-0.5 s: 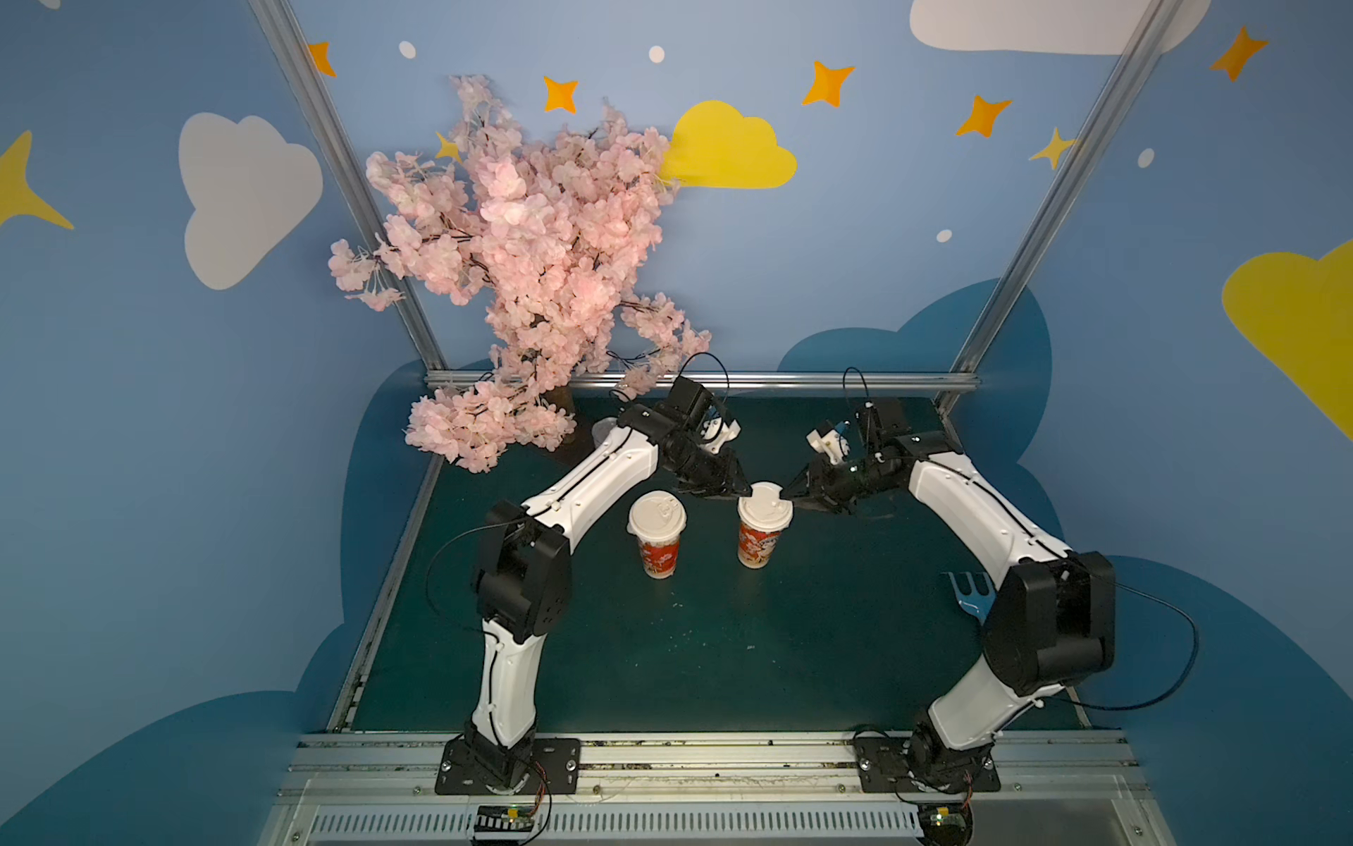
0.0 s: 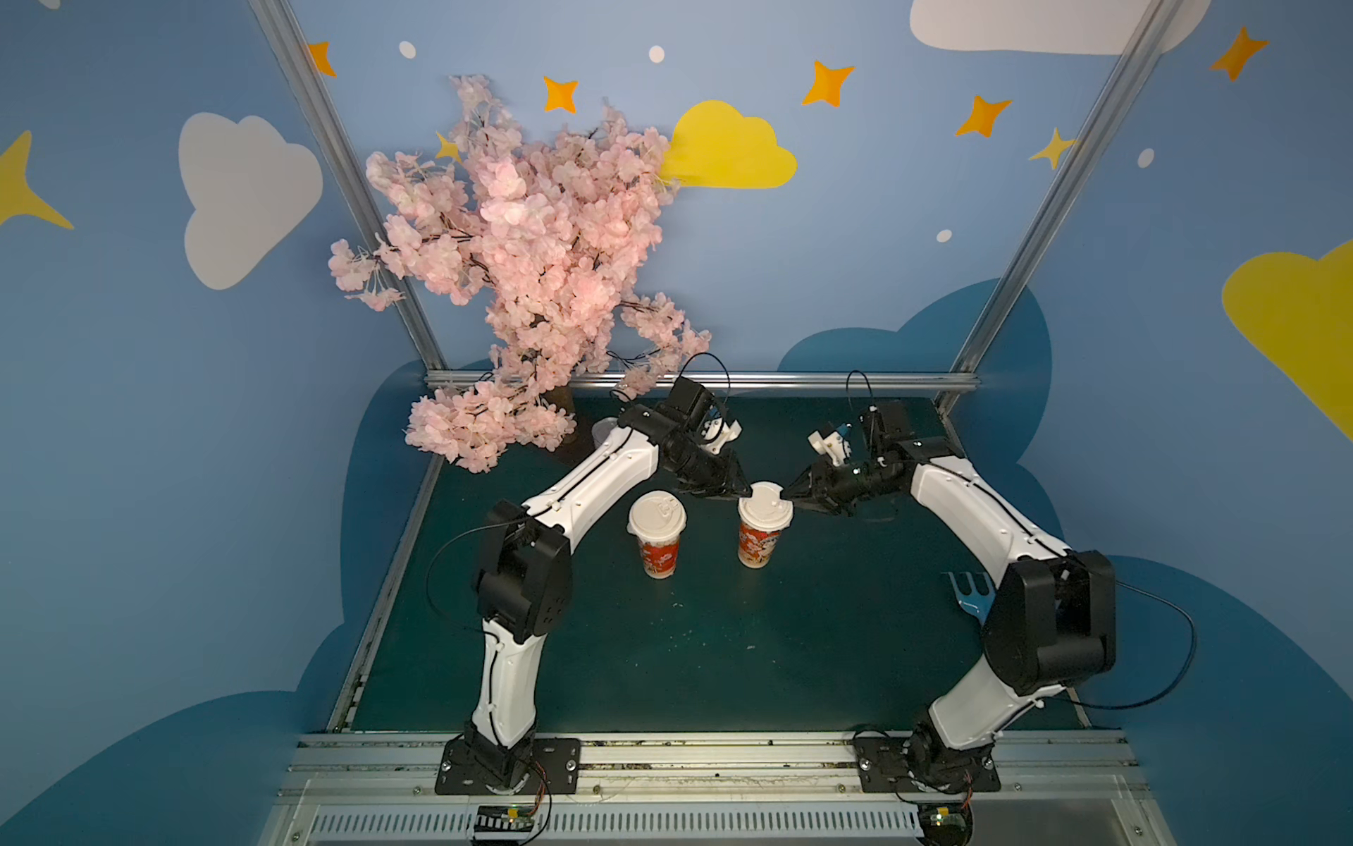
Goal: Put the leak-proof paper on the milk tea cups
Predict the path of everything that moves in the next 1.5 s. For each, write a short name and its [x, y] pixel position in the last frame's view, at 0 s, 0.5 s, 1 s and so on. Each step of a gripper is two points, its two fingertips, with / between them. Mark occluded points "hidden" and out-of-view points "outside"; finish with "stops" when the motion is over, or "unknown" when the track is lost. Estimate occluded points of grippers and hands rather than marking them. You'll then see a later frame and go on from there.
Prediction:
robot's left gripper: [737, 493]/[748, 492] [739, 469]/[759, 468] [586, 464]/[636, 454] [496, 551]/[549, 538]
robot's right gripper: [781, 496]/[788, 501] [782, 481]/[801, 494] [827, 487]/[866, 501] [860, 513]/[911, 524]

